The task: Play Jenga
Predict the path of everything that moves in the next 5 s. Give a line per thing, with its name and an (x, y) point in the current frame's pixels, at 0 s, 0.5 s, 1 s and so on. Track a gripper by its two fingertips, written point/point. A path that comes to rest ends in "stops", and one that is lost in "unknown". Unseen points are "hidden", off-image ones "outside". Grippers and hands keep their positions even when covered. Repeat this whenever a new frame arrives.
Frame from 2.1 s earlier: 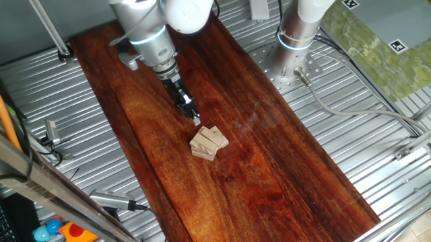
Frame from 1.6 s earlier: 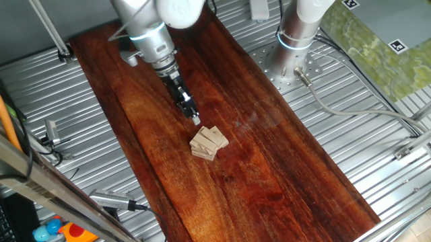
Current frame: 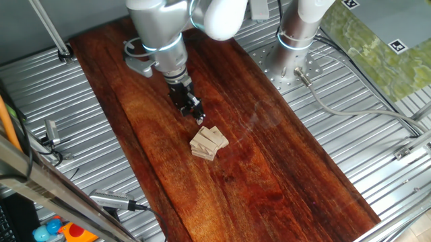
gripper: (199, 122)/(186, 115) (199, 122)/(185, 115) (202, 120)/(183, 113) (202, 120)/(183, 112) (202, 121)/(183, 112) (201, 122)/(184, 111) (200, 123)/(185, 110) (200, 123)/(185, 110) (200, 123)/(184, 110) (200, 121)/(185, 109) (196, 114)/(182, 102)

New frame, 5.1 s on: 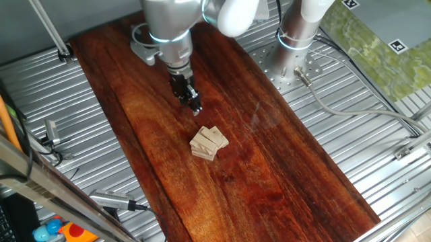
gripper: (196, 114)/(183, 102) (194, 111)/(181, 99) (191, 107)/(181, 99) (190, 108)/(179, 100) (191, 108)/(178, 99) (195, 115)/(181, 106) (198, 116)/(184, 107) (200, 115)/(186, 106) (202, 116)/(189, 107) stops

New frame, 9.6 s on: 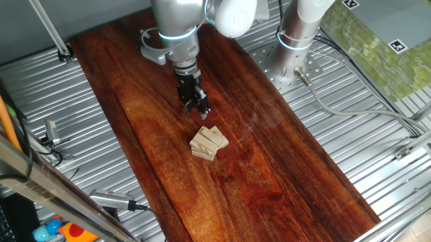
gripper: (204, 118)/(189, 110) (203, 118)/(189, 111) (204, 118)/(188, 110) (203, 120)/(186, 112) (203, 120)/(186, 112) (204, 120)/(183, 110) (204, 120)/(183, 110) (204, 121)/(184, 111) (205, 123)/(184, 113) (207, 126)/(186, 115) (209, 126)/(189, 115)

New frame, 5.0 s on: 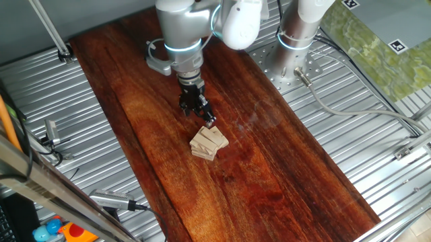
wooden Jenga block: (219, 136) (221, 138) (223, 143) (221, 149) (220, 153) stops
gripper: (209, 126)/(189, 115) (213, 129)/(193, 118) (218, 134)/(198, 121) (220, 140)/(202, 126) (221, 138)/(201, 125) (221, 134)/(201, 121) (223, 126)/(202, 114) (220, 122)/(198, 111) (216, 114)/(191, 104) (205, 119)/(179, 109) (194, 127)/(171, 118)

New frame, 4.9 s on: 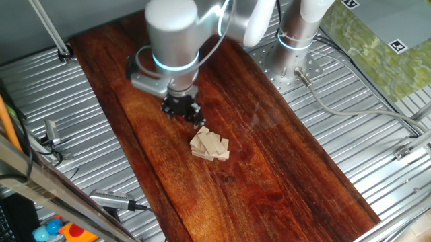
gripper: (195, 126)/(172, 117) (181, 131)/(170, 127) (175, 130)/(174, 129) (173, 131)/(173, 131) (173, 131)/(173, 131) (174, 131)/(174, 131) (174, 131)/(174, 131) (174, 131)/(174, 131) (174, 131)/(174, 131) (173, 130)/(173, 130) (162, 112)/(162, 112)

